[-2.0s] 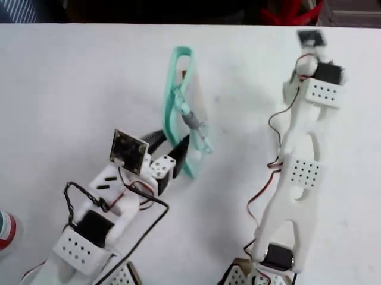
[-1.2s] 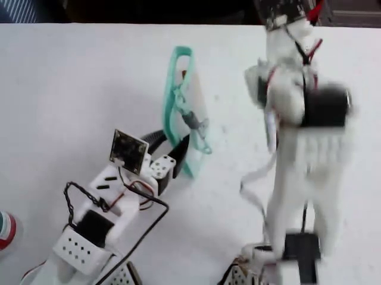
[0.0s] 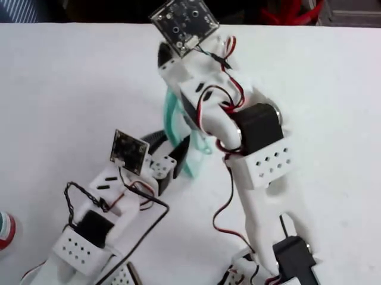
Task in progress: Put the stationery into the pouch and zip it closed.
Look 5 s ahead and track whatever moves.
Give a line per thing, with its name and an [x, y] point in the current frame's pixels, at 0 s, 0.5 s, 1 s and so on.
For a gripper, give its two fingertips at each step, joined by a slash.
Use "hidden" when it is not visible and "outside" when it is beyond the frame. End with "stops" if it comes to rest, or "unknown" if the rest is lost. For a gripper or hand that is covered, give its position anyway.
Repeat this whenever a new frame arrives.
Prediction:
translucent teal zipper pouch: [186, 113] [186, 113] [186, 113] [186, 113] [181, 112] [185, 113] [189, 111] [194, 109] [194, 110] [189, 113] [184, 113]
left gripper: [169, 131]/[190, 135] [169, 131]/[189, 135] [169, 131]/[189, 135] [169, 131]/[189, 135] [166, 132]/[186, 140] [168, 127]/[188, 131] [171, 107]/[190, 113] [179, 99]/[188, 102] [182, 103]/[188, 107] [172, 112]/[179, 117] [166, 116]/[173, 122]
right gripper: [163, 42]/[177, 37] [184, 72]/[197, 66] [186, 103]/[198, 94] [177, 115]/[188, 107] [173, 100]/[182, 93] [184, 122]/[195, 113] [199, 122]/[211, 113] [205, 126]/[219, 115] [185, 131]/[215, 105] [179, 126]/[208, 98] [176, 120]/[204, 90]

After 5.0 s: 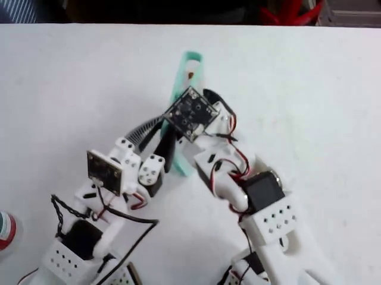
translucent teal zipper pouch: [184, 113] [183, 113] [194, 115] [202, 126] [195, 137] [190, 145] [191, 141] [192, 142] [195, 147] [201, 141] [199, 139]
left gripper: [166, 116]/[173, 122] [170, 117]/[177, 122] [183, 131]/[196, 151] [180, 126]/[196, 139] [177, 127]/[190, 133] [175, 127]/[185, 129] [175, 128]/[187, 131] [171, 136]/[190, 141] [180, 141]/[191, 144] [181, 141]/[191, 145] [177, 139]/[188, 142]
right gripper: [176, 120]/[204, 90] [179, 115]/[202, 100] [189, 105]/[201, 96] [196, 120]/[210, 111] [197, 108]/[208, 100] [199, 96]/[209, 88] [208, 85]/[218, 78] [210, 91]/[220, 85] [209, 91]/[218, 85] [235, 64]/[244, 60] [243, 70]/[262, 62]

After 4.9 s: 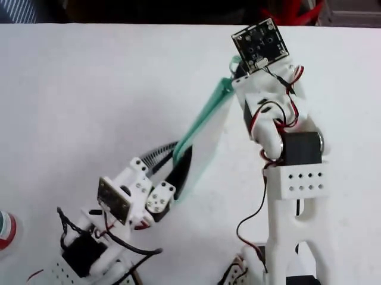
translucent teal zipper pouch: [202, 140] [186, 132] [141, 115] [168, 81] [181, 113] [194, 145] [193, 164] [191, 183] [190, 190] stops
left gripper: [182, 141]/[192, 145] [158, 130]/[170, 132] [133, 99]/[142, 102] [182, 46]/[192, 51] [202, 94]/[209, 99] [223, 141]/[226, 147] [185, 141]/[189, 147] [147, 142]/[151, 147] [127, 144]/[130, 148] [117, 145]/[121, 148] [110, 147]/[114, 149]
right gripper: [239, 62]/[248, 58] [258, 104]/[315, 80] [278, 124]/[307, 117] [277, 121]/[307, 116] [291, 130]/[331, 126] [305, 139]/[356, 136] [285, 150]/[325, 145] [265, 162]/[294, 154] [253, 161]/[276, 153] [246, 152]/[266, 146] [241, 144]/[257, 140]

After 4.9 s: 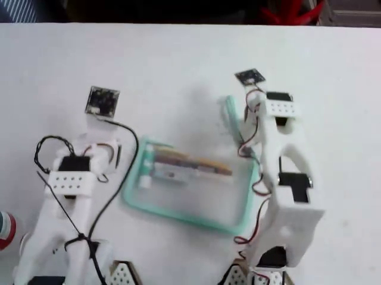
translucent teal zipper pouch: [190, 187] [190, 187] [190, 187] [192, 181] [195, 173] stops
left gripper: [110, 147]/[114, 149] [110, 147]/[114, 149] [109, 147]/[113, 149] [110, 146]/[114, 149] [98, 129]/[103, 131] [65, 106]/[71, 107] [33, 112]/[39, 112] [34, 157]/[39, 156] [70, 148]/[75, 148] [95, 175]/[100, 176] [83, 194]/[88, 194]
right gripper: [241, 144]/[258, 140] [242, 141]/[256, 138] [244, 138]/[254, 136] [246, 125]/[254, 123] [247, 109]/[258, 107] [250, 114]/[270, 109] [263, 119]/[295, 110] [266, 170]/[316, 158] [261, 178]/[308, 168] [239, 182]/[276, 170] [240, 198]/[276, 189]

